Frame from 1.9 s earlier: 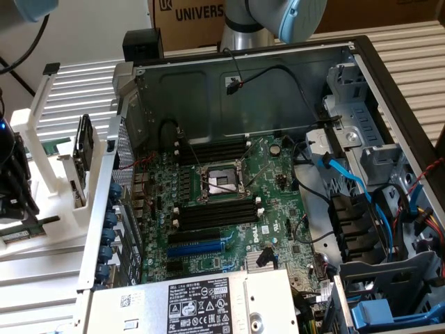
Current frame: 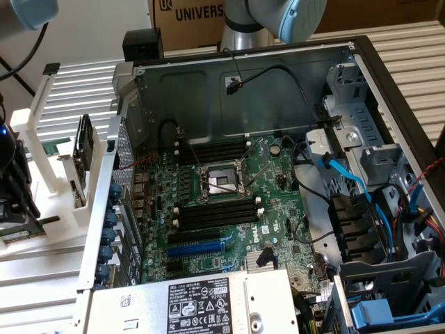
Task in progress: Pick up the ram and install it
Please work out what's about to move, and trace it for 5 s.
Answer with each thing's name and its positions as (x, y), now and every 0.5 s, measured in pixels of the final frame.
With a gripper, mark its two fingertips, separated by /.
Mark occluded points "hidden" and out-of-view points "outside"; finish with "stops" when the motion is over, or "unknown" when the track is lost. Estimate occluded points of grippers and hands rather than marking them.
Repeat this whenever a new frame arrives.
green RAM stick: (24, 229) (24, 229) (24, 229) (24, 229) (24, 229) (20, 220) (12, 205) (6, 191) (2, 177) (0, 162) (0, 148)
black robot gripper: (34, 232)/(38, 219) (35, 233)/(39, 221) (36, 233)/(39, 223) (37, 232)/(39, 224) (37, 231)/(38, 226) (31, 220)/(32, 215) (21, 202)/(22, 198) (12, 188)/(13, 183) (6, 180)/(8, 175) outside outside

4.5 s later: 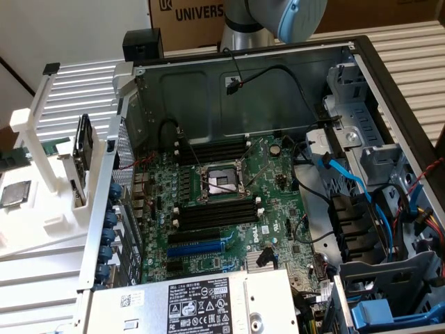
green RAM stick: (0, 162) (0, 148) (0, 137) (0, 131) (0, 124) (0, 117) (2, 109) (5, 100) (8, 92) (19, 86) (34, 82)
black robot gripper: outside outside outside outside outside outside outside outside (16, 86)/(18, 81) (29, 81)/(31, 77) (46, 77)/(47, 73)

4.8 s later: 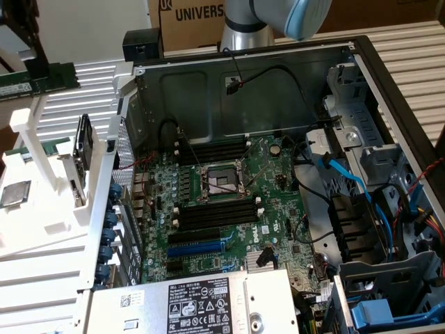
green RAM stick: (27, 83) (43, 81) (60, 80) (80, 80) (99, 80) (118, 81) (137, 85) (156, 91) (174, 96) (188, 102) (196, 110)
black robot gripper: (39, 78)/(40, 74) (57, 76)/(58, 72) (76, 75)/(77, 70) (96, 75)/(97, 71) (117, 75)/(117, 71) (137, 75)/(138, 71) (156, 79)/(156, 75) (175, 85)/(175, 80) (193, 90)/(193, 86) (207, 97)/(207, 93) (215, 104)/(215, 100)

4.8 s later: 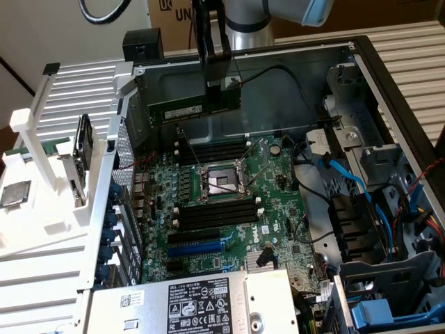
green RAM stick: (195, 106) (198, 114) (201, 120) (204, 124) (209, 125) (213, 130) (215, 142) (217, 153) (219, 161) (217, 167) (217, 170)
black robot gripper: (214, 101)/(214, 97) (217, 109)/(217, 105) (219, 115)/(219, 111) (222, 119)/(222, 115) (227, 120)/(227, 116) (230, 126)/(230, 122) (233, 138)/(233, 134) (235, 150)/(235, 146) (236, 158)/(236, 154) (234, 163)/(234, 159) (234, 166)/(234, 162)

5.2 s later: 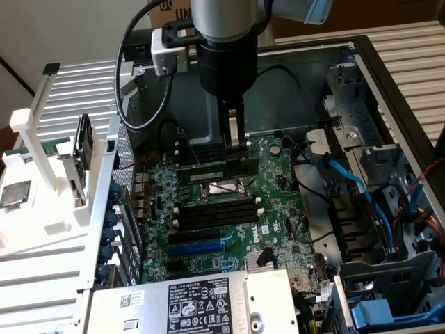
green RAM stick: (218, 172) (218, 174) (217, 178) (216, 181) (216, 182) (216, 183) (216, 186) (217, 189) (217, 192) (217, 194) (218, 196)
black robot gripper: (234, 168)/(234, 164) (234, 171)/(234, 166) (233, 174)/(233, 170) (231, 177)/(231, 173) (231, 178)/(231, 174) (231, 180)/(231, 176) (231, 182)/(231, 178) (232, 185)/(232, 181) (232, 189)/(232, 184) (233, 191)/(233, 187) (233, 193)/(233, 189)

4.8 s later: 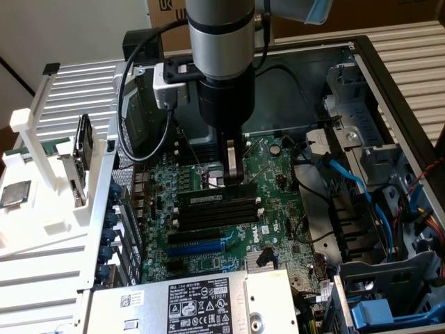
green RAM stick: (218, 196) (218, 197) (218, 199) (218, 200) (218, 200) (218, 201) (218, 201) stops

